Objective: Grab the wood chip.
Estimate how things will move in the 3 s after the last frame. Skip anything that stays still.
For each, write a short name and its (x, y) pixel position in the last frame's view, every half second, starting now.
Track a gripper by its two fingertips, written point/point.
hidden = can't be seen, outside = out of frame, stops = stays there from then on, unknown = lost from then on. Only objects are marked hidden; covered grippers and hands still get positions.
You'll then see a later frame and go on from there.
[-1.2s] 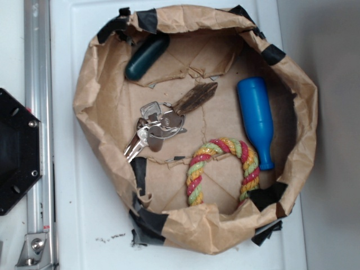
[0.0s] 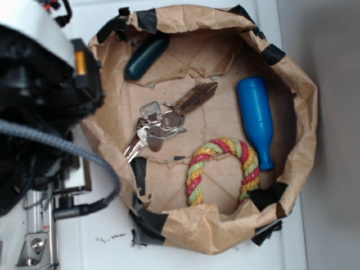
brown wood chip: (195, 98) hidden hidden (188, 93) (181, 91) (178, 90) (177, 89)
black robot gripper: outside outside (200, 115)/(170, 70) (204, 117)/(173, 74) (193, 101)/(181, 82) (190, 101)/(178, 80) (188, 100)/(177, 79)

